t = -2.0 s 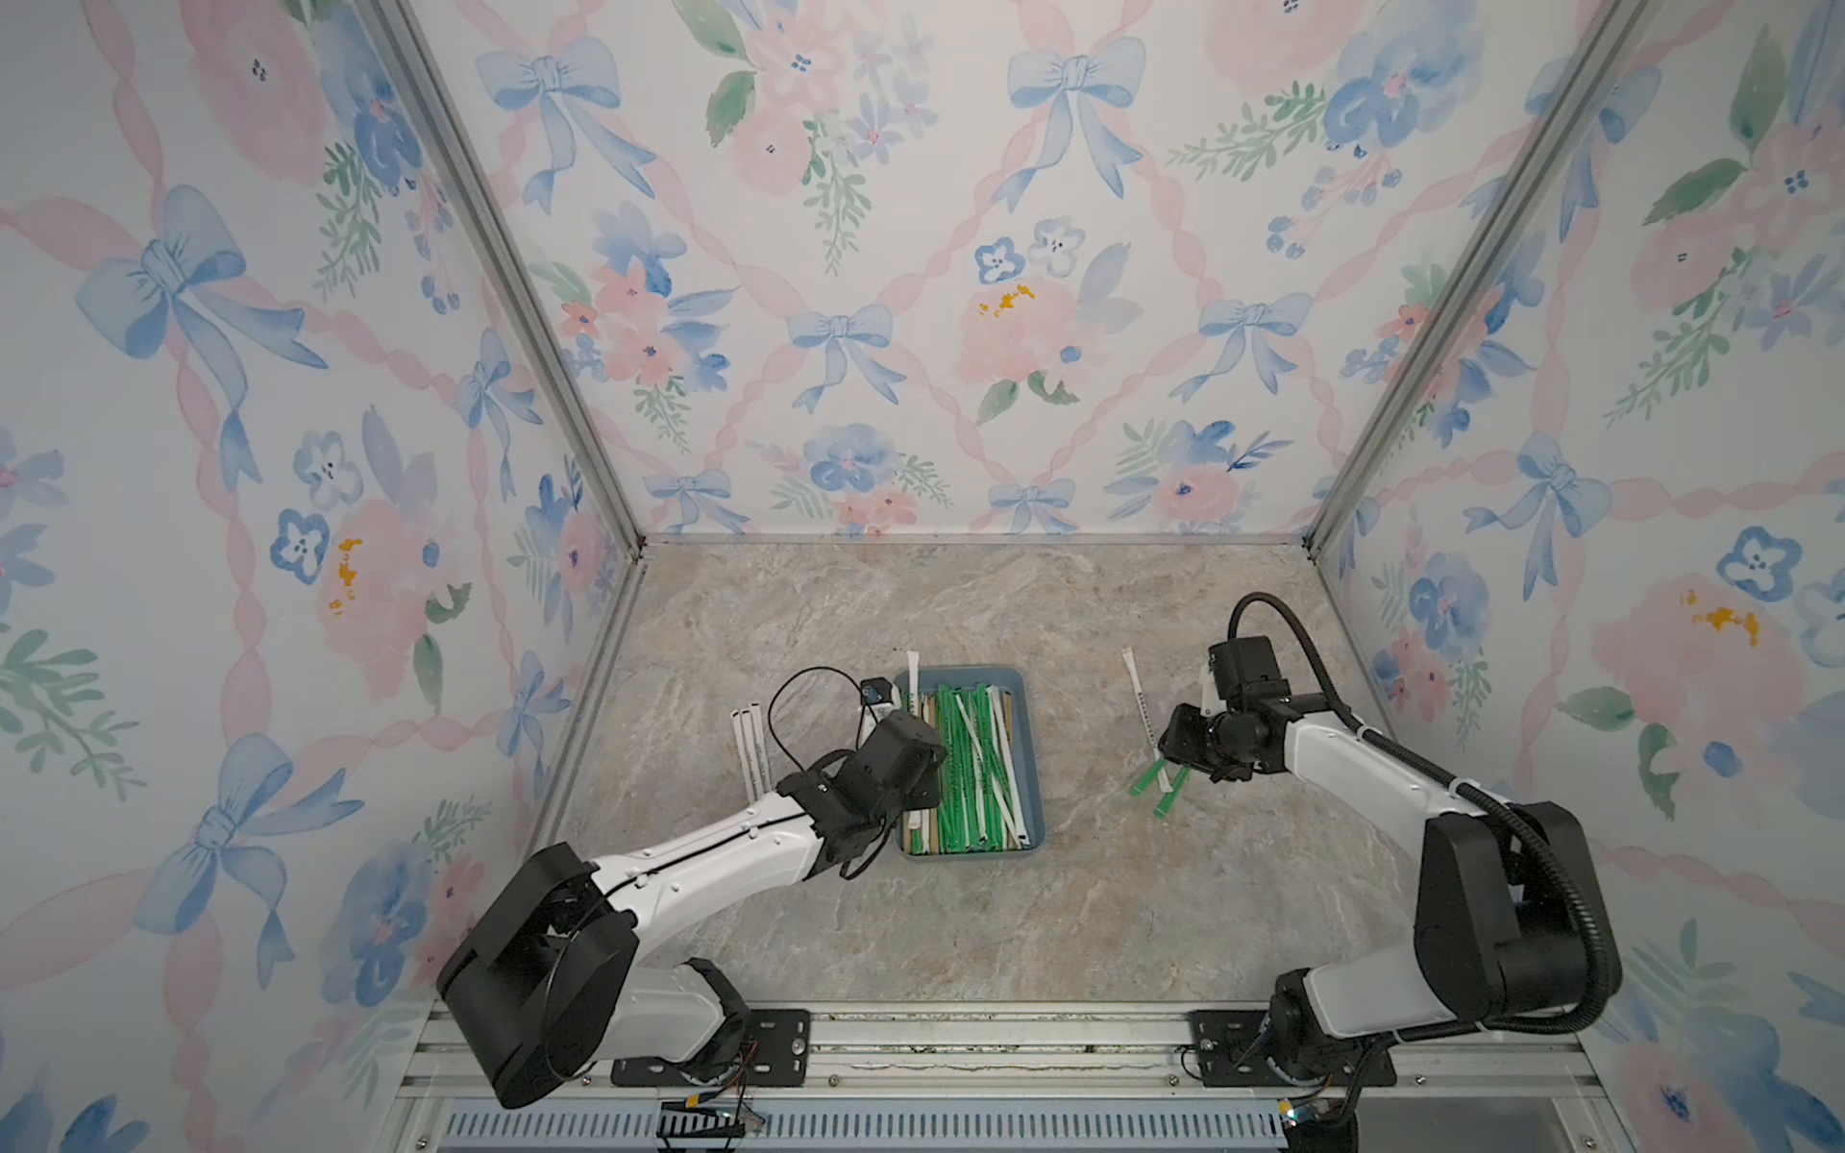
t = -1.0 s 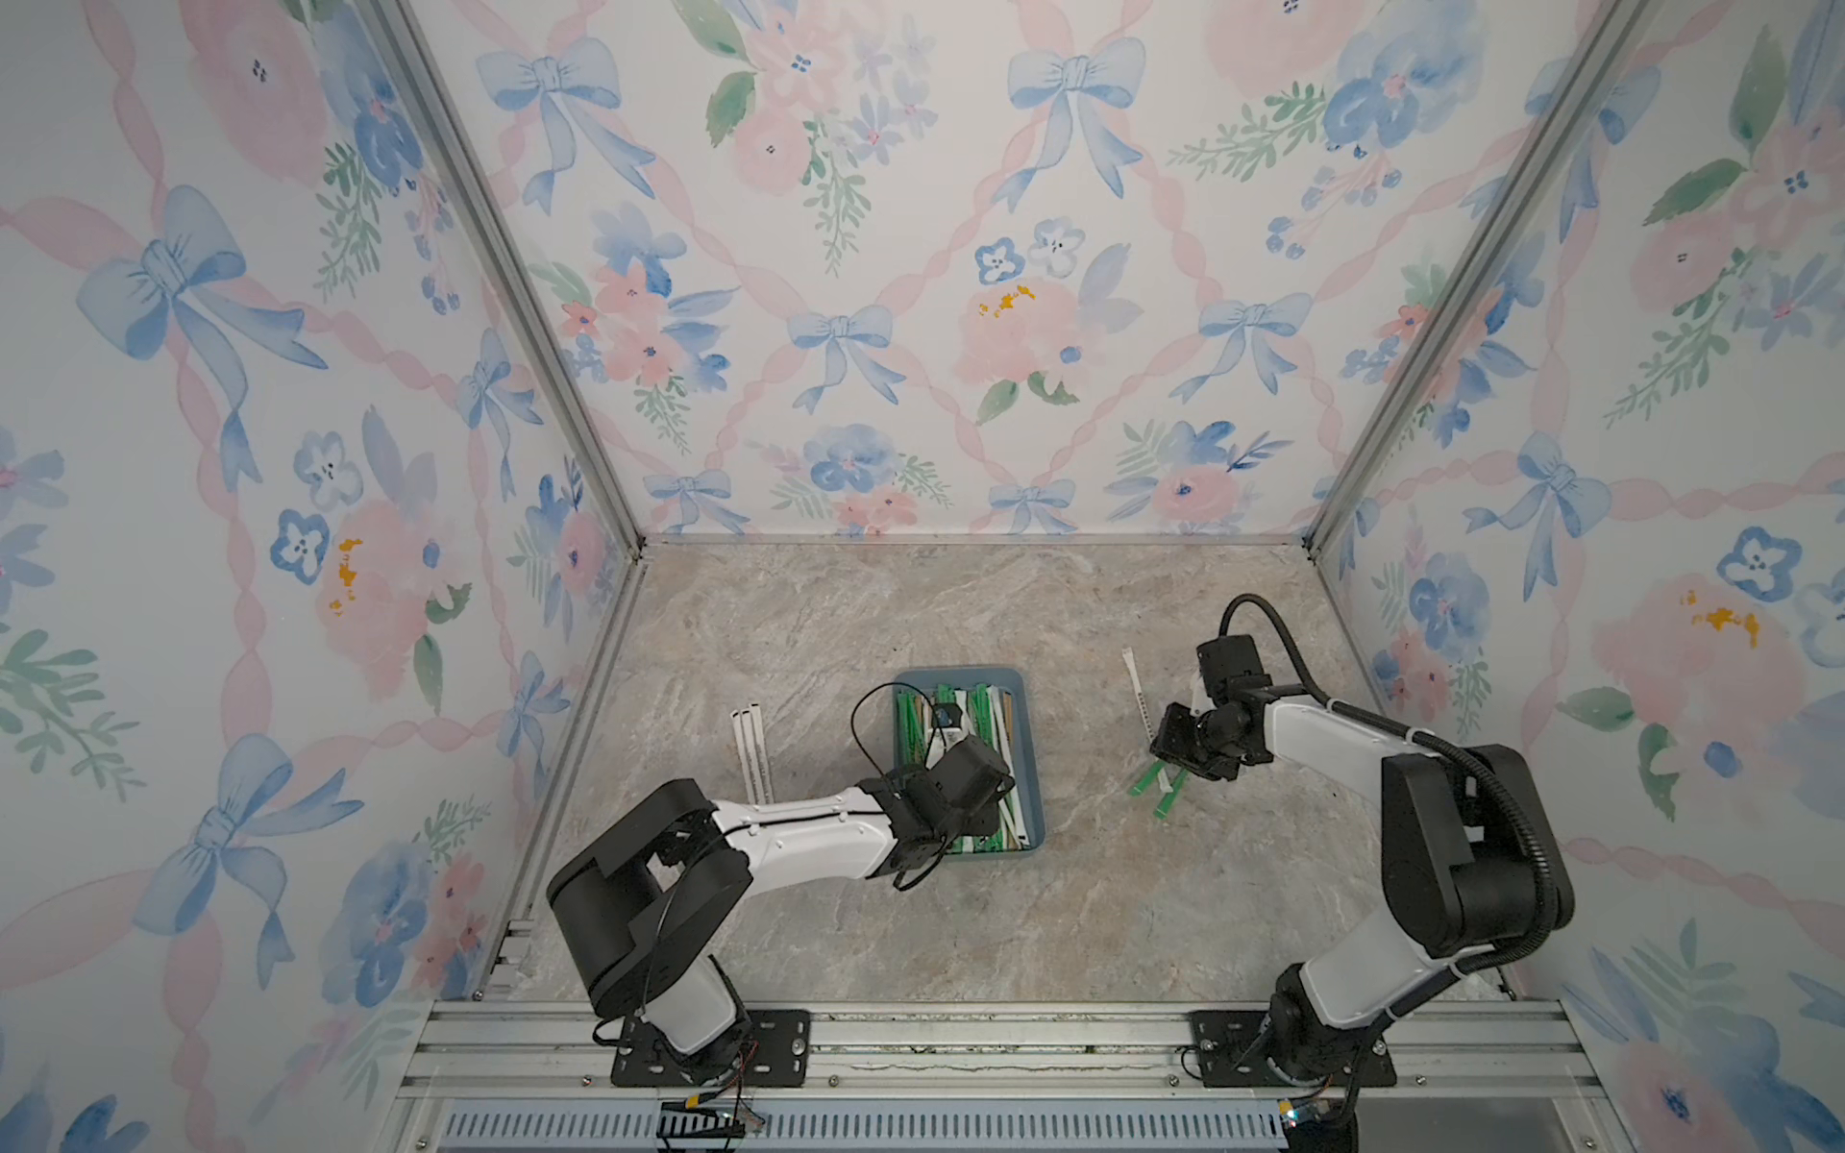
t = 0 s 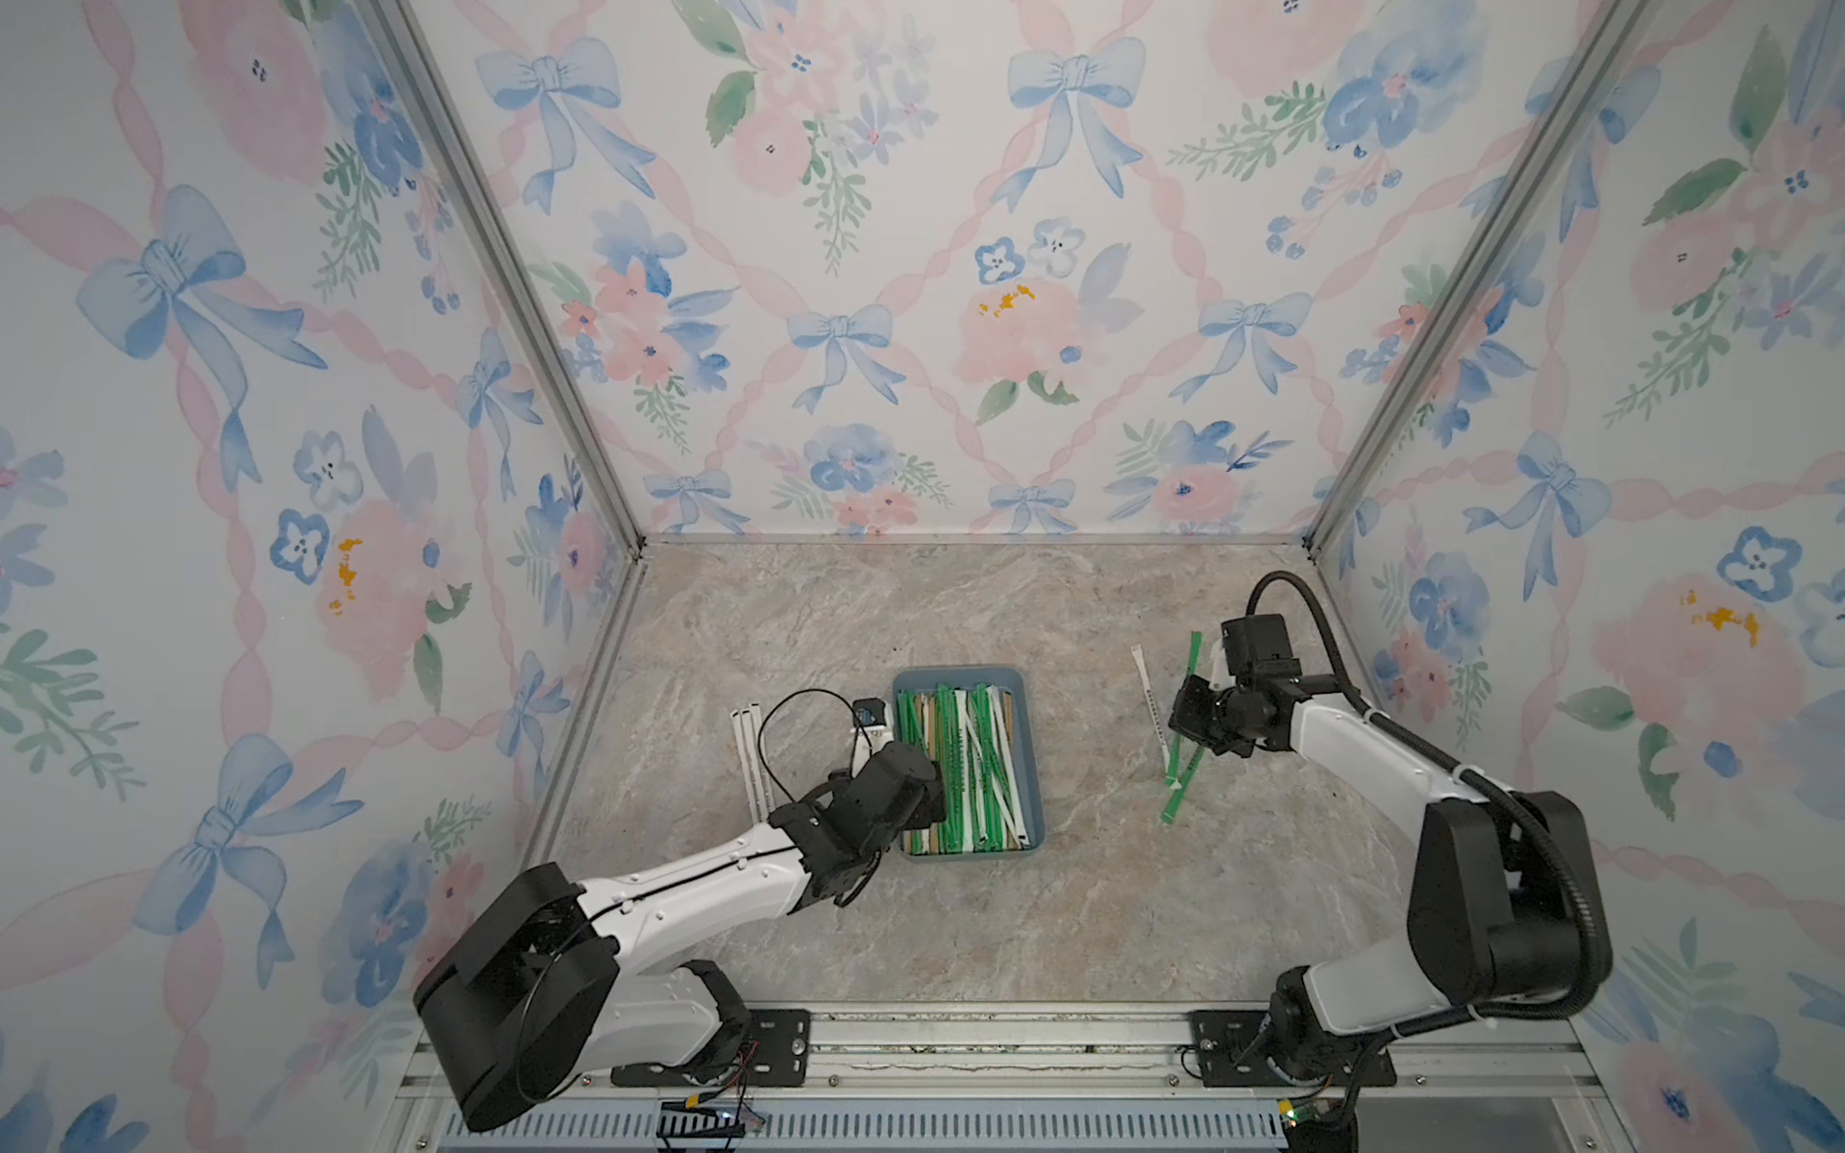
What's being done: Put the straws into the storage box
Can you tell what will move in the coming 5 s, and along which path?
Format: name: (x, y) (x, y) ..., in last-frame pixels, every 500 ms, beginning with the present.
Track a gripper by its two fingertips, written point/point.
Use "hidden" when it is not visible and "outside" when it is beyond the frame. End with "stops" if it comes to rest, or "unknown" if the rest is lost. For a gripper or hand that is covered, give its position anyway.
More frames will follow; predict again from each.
white wrapped straw: (764, 775) (764, 775) (764, 775) (764, 775) (764, 775) (769, 774) (784, 770) (826, 761) (888, 747) (906, 756) (925, 765)
white wrapped straw: (758, 778) (758, 778) (758, 778) (758, 778) (758, 778) (763, 777) (779, 774) (801, 773) stops
green wrapped straw: (1182, 709) (1035, 718) (1011, 751) stops
robot's left gripper: (874, 775)/(936, 770) (822, 771)/(884, 757) (778, 787)/(837, 763) (770, 799)/(821, 777) (766, 802)/(816, 780) (765, 808)/(812, 789) (787, 797)/(800, 792) (828, 792)/(830, 791) (888, 769)/(890, 769) (928, 776)/(940, 774) (911, 773)/(966, 766)
robot's right gripper: (1174, 721)/(1178, 723) (1034, 736)/(1038, 737) (1004, 772)/(1009, 772) (1002, 767)/(1020, 767) (1002, 760)/(1030, 759) (1012, 755)/(1040, 753) (1041, 753)/(1070, 754) (1075, 744)/(1105, 747) (1085, 743)/(1115, 747) (1145, 732)/(1177, 739) (1158, 738)/(1190, 742)

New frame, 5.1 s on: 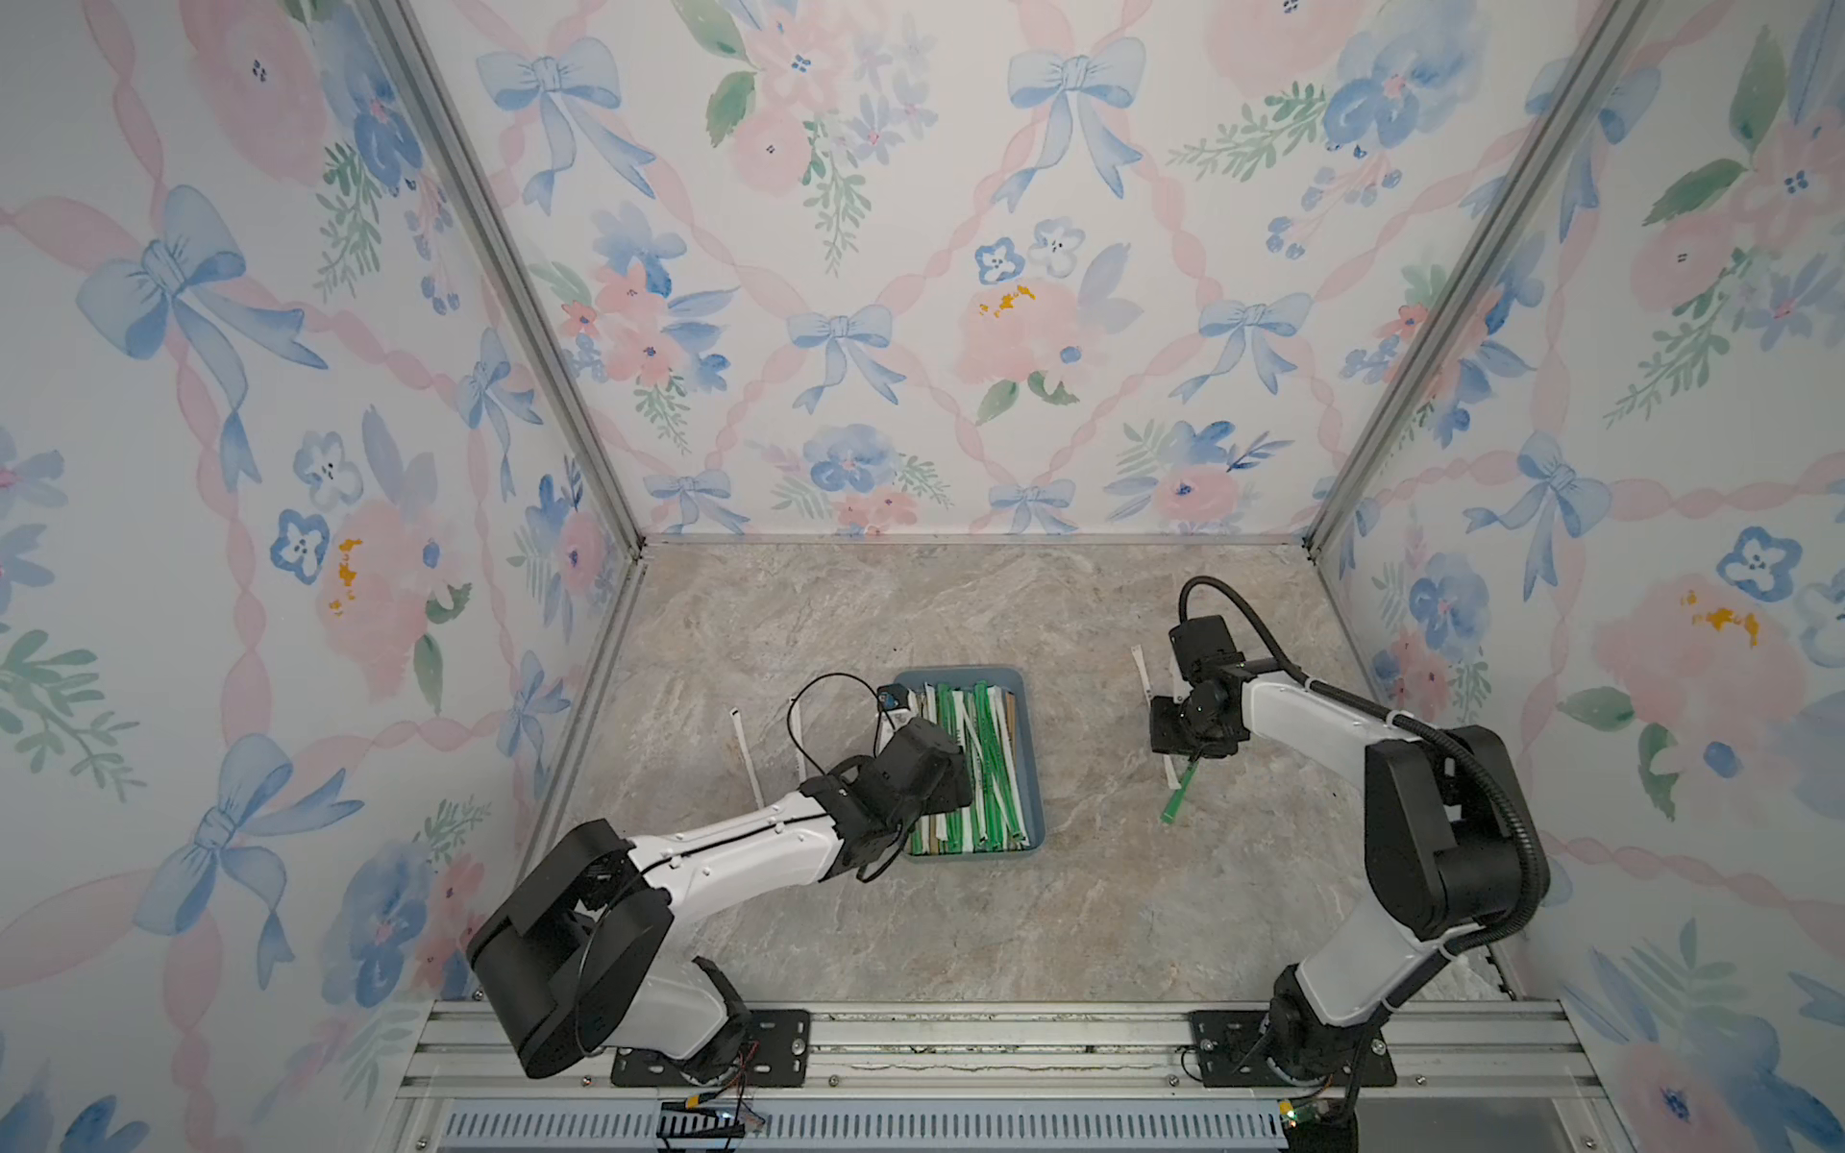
white wrapped straw: (807, 773) (807, 773) (807, 773) (807, 773) (807, 773) (807, 773) (807, 773) (809, 771) (833, 764) (880, 758) (925, 765)
white wrapped straw: (1156, 718) (1111, 712) (1065, 705) (1027, 707) (1014, 743) (1007, 764) stops
robot's left gripper: (904, 771)/(963, 763) (886, 778)/(949, 769) (850, 780)/(912, 767) (798, 778)/(858, 755) (781, 793)/(834, 771) (787, 799)/(830, 783) (802, 794)/(816, 789) (809, 791)/(810, 790) (820, 781)/(821, 780) (907, 760)/(909, 760) (937, 773)/(949, 772)
robot's right gripper: (1155, 740)/(1186, 743) (1164, 746)/(1173, 746) (1153, 715)/(1155, 715) (1017, 748)/(1020, 749) (1007, 781)/(1013, 781) (1017, 785)/(1038, 787) (1094, 740)/(1122, 746) (1164, 756)/(1195, 767) stops

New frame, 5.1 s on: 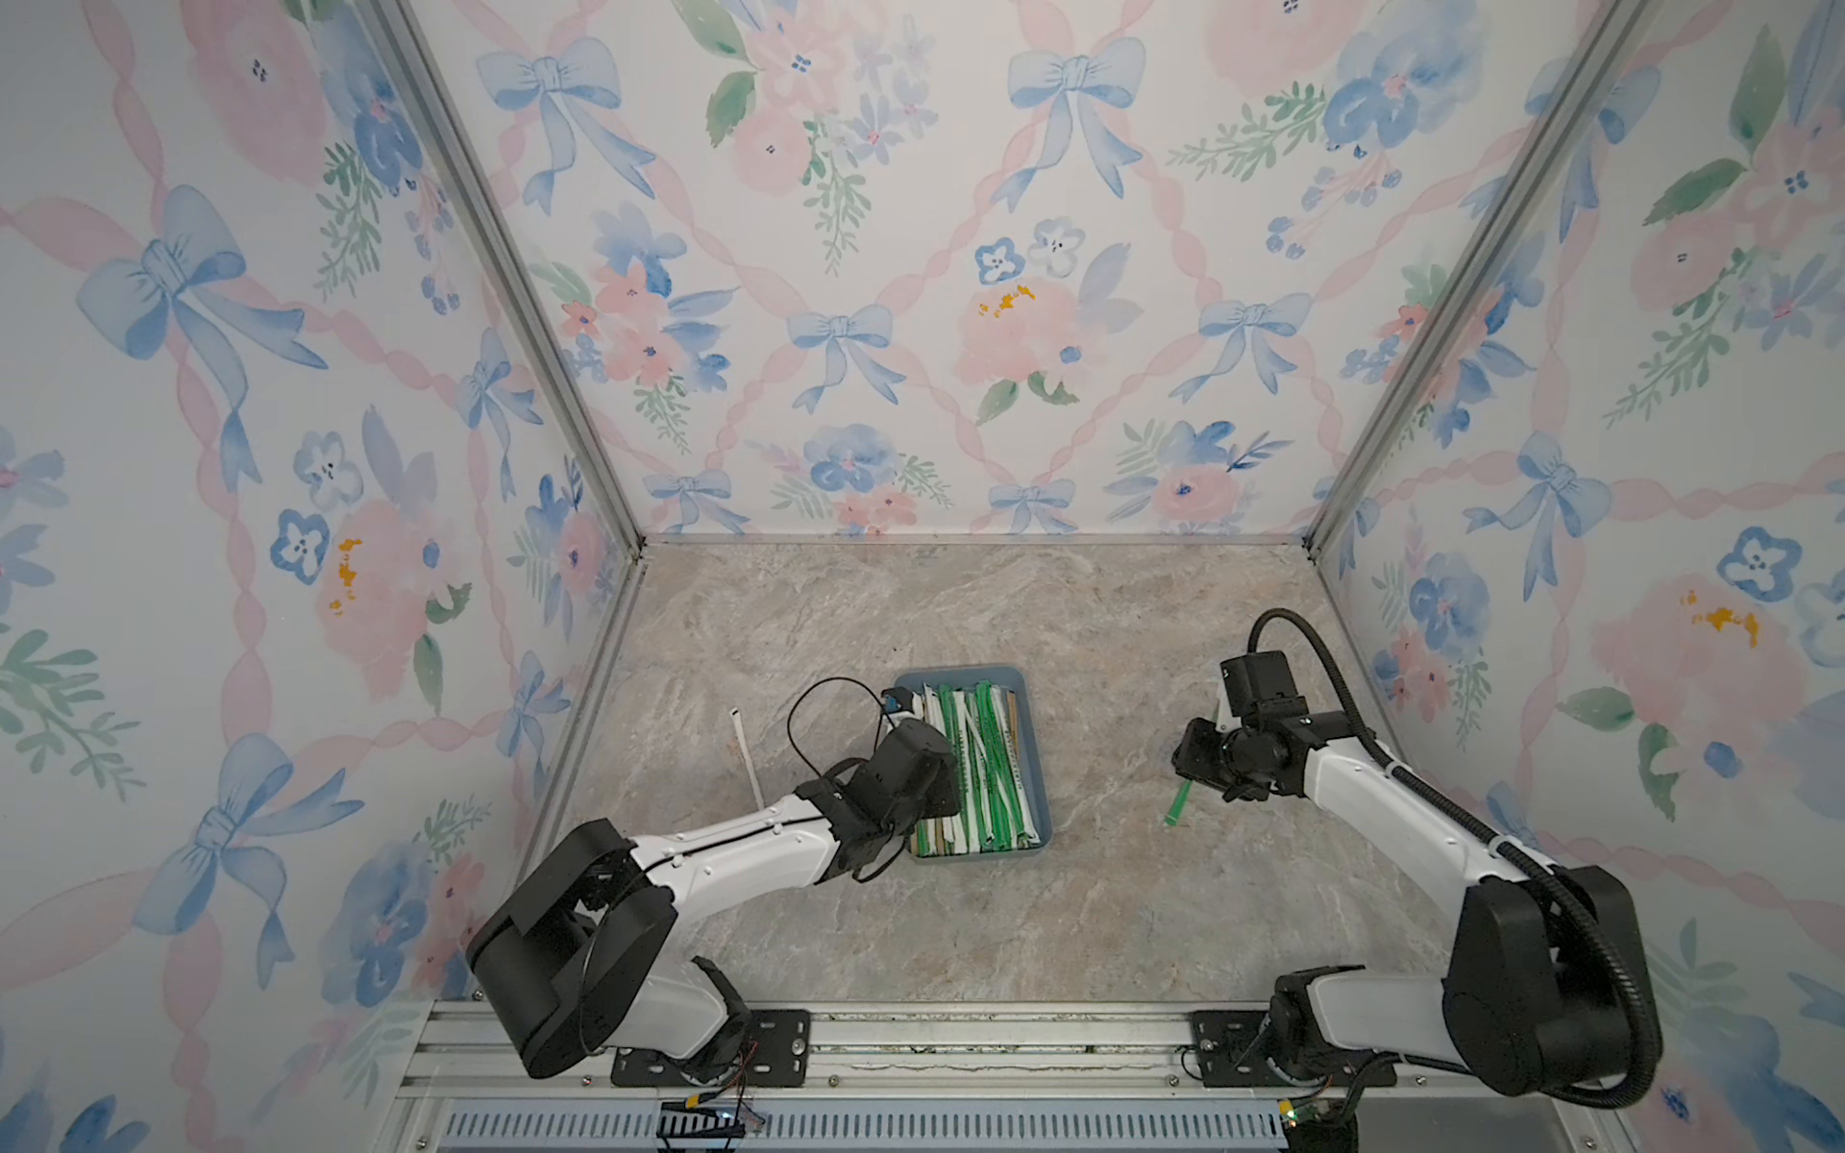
green wrapped straw: (1196, 758) (1196, 758) (1198, 757) (1200, 756) (1202, 755) (1064, 715) (1015, 752) stops
robot's left gripper: (934, 773)/(953, 770) (885, 766)/(931, 760) (854, 772)/(904, 761) (852, 775)/(903, 764) (845, 780)/(896, 768) (839, 783)/(890, 770) (835, 786)/(886, 773) (799, 787)/(849, 768) (739, 808)/(777, 785) (744, 808)/(764, 797) (765, 791)/(766, 790)
robot's right gripper: (1176, 759)/(1208, 771) (1184, 768)/(1216, 780) (1188, 768)/(1216, 778) (1191, 768)/(1207, 773) (1199, 764)/(1199, 764) (1065, 731)/(1066, 731) (1022, 758)/(1025, 758) (1033, 741)/(1059, 740) (1095, 745)/(1125, 748) (1112, 741)/(1144, 745) (1129, 740)/(1162, 746)

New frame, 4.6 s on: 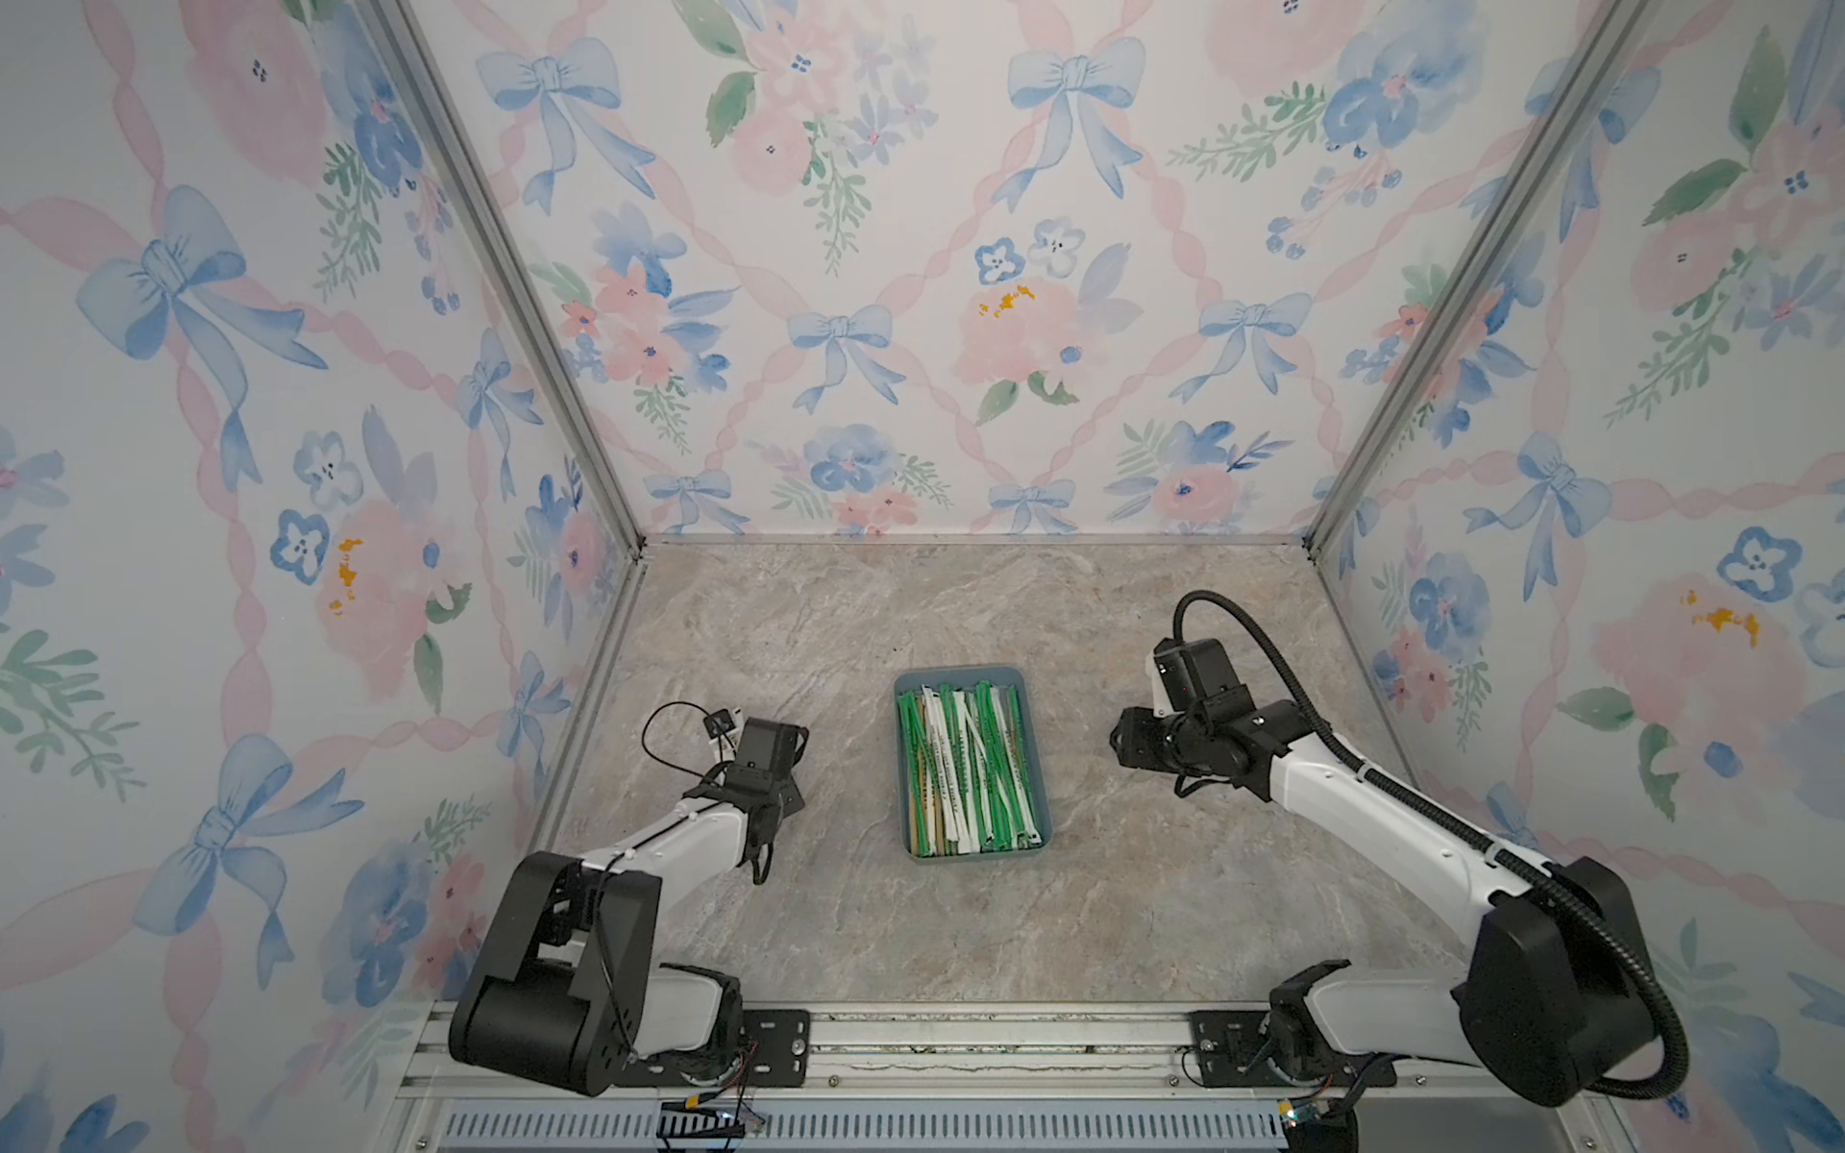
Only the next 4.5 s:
white wrapped straw: (755, 778) (761, 778) (899, 749) (938, 760) stops
robot's left gripper: (749, 799)/(765, 791) (769, 792)/(771, 791) (898, 754)/(900, 753) (919, 764)/(936, 761) (879, 752)/(945, 745) (829, 737)/(905, 736) (781, 733)/(859, 731) (710, 716)/(784, 706) (705, 708)/(779, 698) (701, 705)/(774, 694)
robot's right gripper: (1114, 739)/(1147, 743) (1136, 739)/(1169, 746) (1157, 732)/(1192, 740) (1160, 735)/(1194, 743) (1205, 716)/(1269, 723) (1214, 720)/(1290, 729) (1194, 699)/(1264, 705) stops

